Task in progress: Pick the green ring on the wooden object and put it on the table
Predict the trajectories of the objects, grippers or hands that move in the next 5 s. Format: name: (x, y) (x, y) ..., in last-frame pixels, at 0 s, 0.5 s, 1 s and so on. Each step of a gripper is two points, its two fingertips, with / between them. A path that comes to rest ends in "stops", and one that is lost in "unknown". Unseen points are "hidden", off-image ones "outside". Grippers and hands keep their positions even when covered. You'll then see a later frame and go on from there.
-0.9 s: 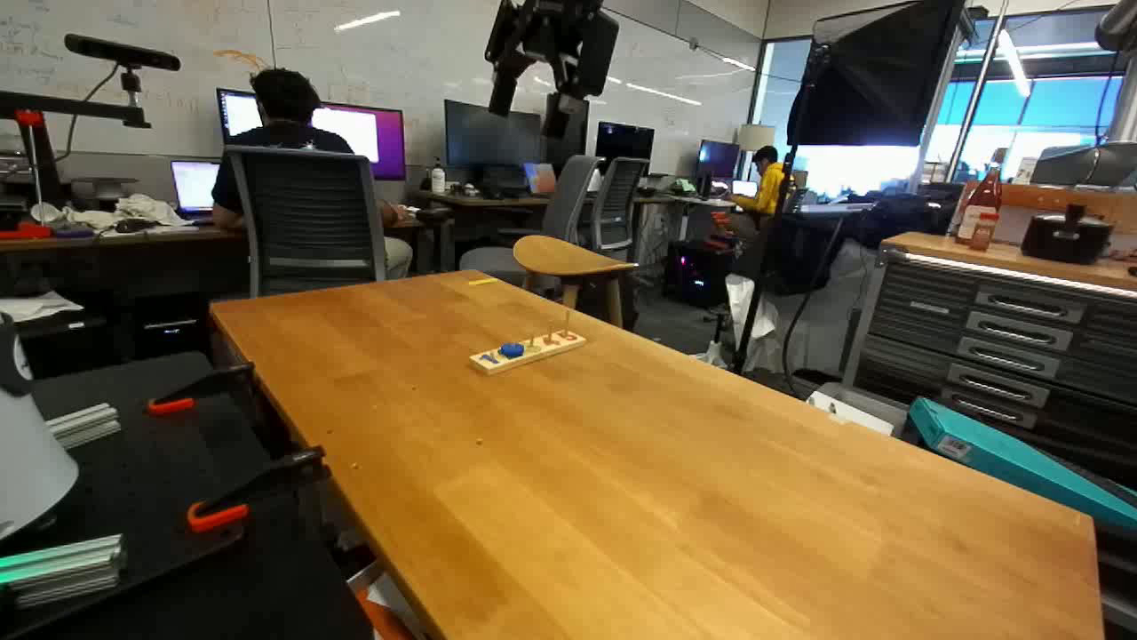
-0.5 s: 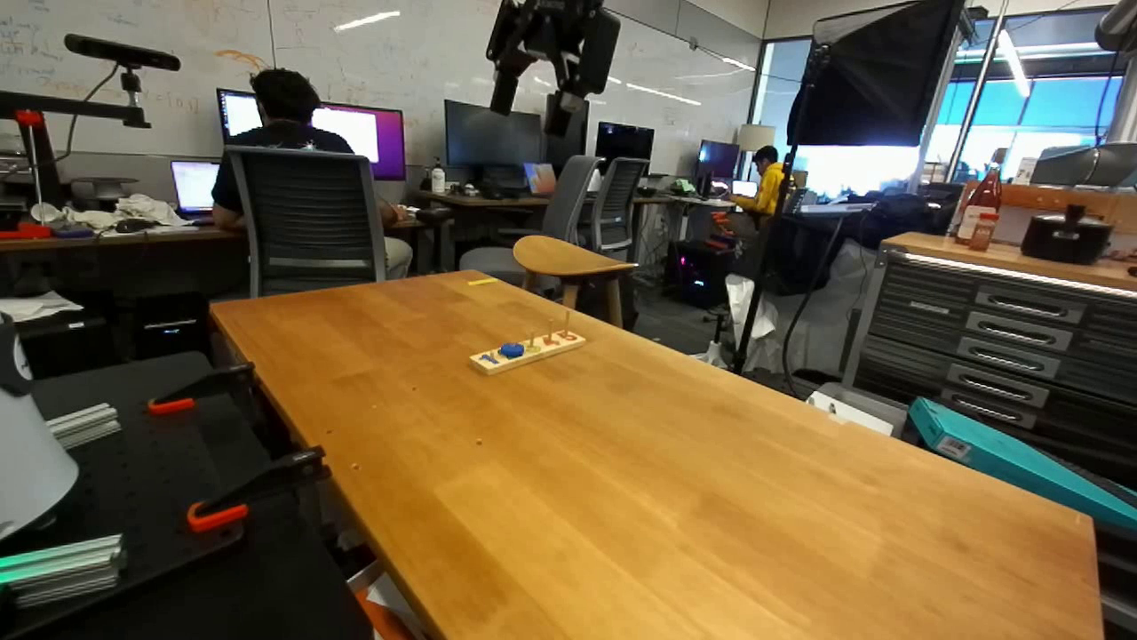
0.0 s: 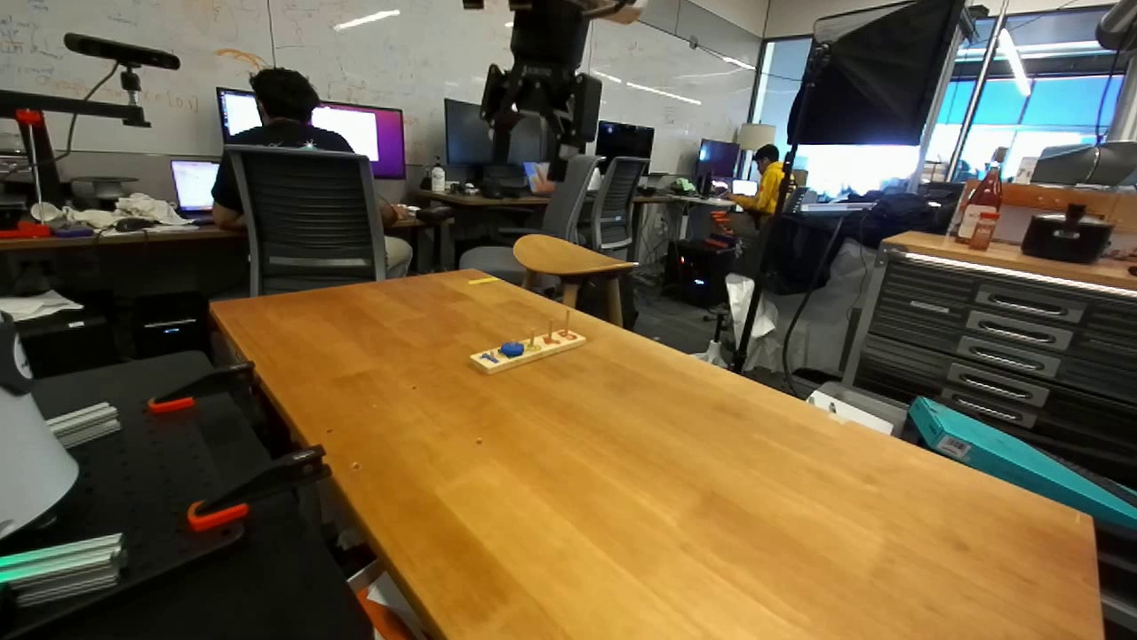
blue ring: (512, 350) (512, 350) (512, 350) (511, 350) (509, 349) (507, 345) (507, 343) (516, 331) (529, 311) (561, 297) (605, 353)
gripper: (556, 182)/(501, 168) (535, 277)/(486, 266) (527, 339)/(485, 324) (521, 351)/(483, 334) (522, 353)/(485, 336) (515, 350)/(495, 340) (520, 350)/(493, 338) (521, 348)/(504, 340) (529, 335)/(512, 328) (570, 300)/(552, 294) (618, 366)/(599, 359)

